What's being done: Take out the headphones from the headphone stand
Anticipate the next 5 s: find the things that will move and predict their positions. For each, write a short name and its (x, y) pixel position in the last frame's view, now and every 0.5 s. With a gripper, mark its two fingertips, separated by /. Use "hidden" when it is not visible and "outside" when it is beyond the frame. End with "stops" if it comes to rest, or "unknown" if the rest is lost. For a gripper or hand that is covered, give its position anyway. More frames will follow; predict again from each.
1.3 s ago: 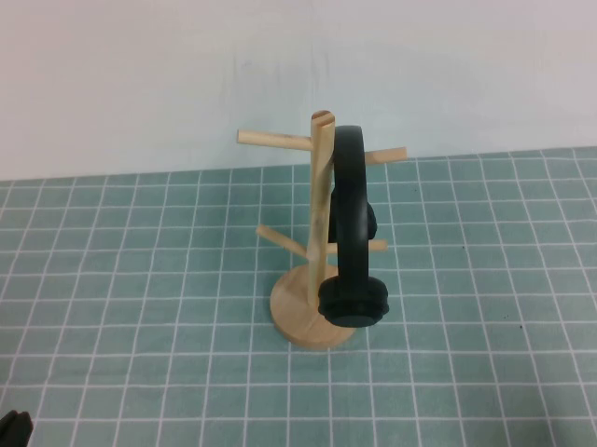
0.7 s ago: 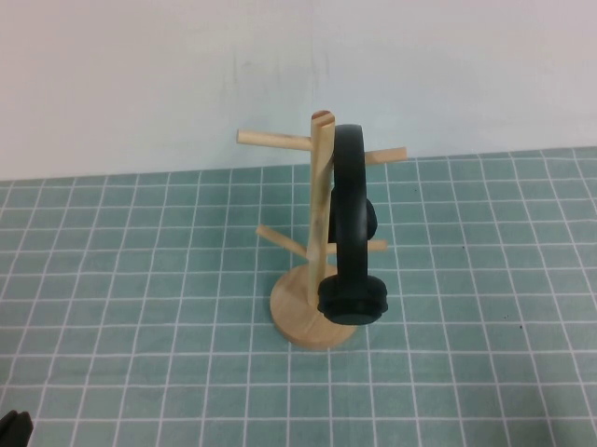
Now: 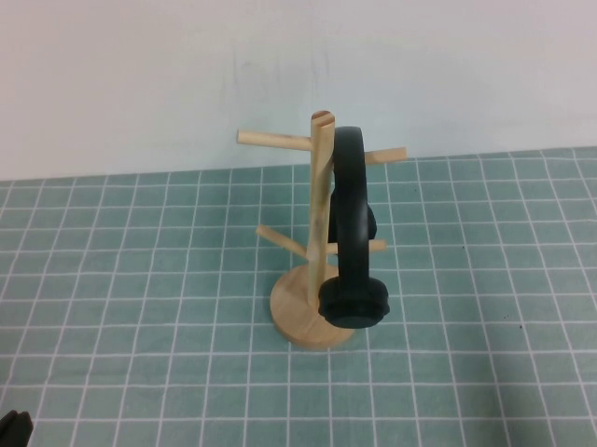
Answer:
black headphones: (353, 228) (353, 228) (353, 228) (353, 228) (353, 228) (353, 228) (356, 226) (396, 208) (459, 179) (516, 219) (540, 283)
right gripper: outside outside outside outside (426, 238)/(426, 248) (382, 213)/(387, 223) (334, 191)/(340, 201) (349, 177)/(353, 186) (395, 158)/(397, 168) (445, 183)/(447, 202) (463, 216)/(468, 251)

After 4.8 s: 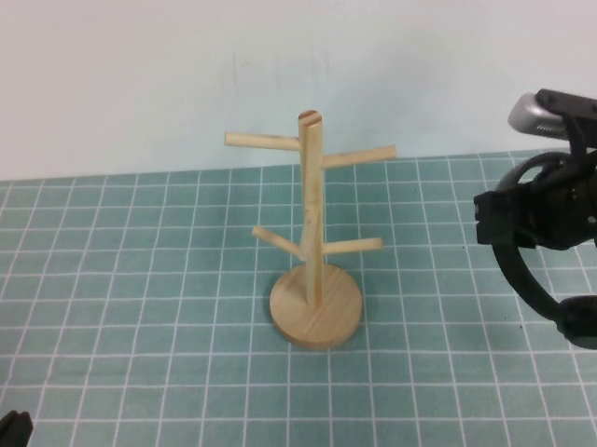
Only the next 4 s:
black headphones: (549, 253) (527, 328) (512, 315) stops
right gripper: (476, 205)/(479, 231) (443, 233)/(452, 281) (484, 229)/(507, 251) outside outside outside outside outside outside

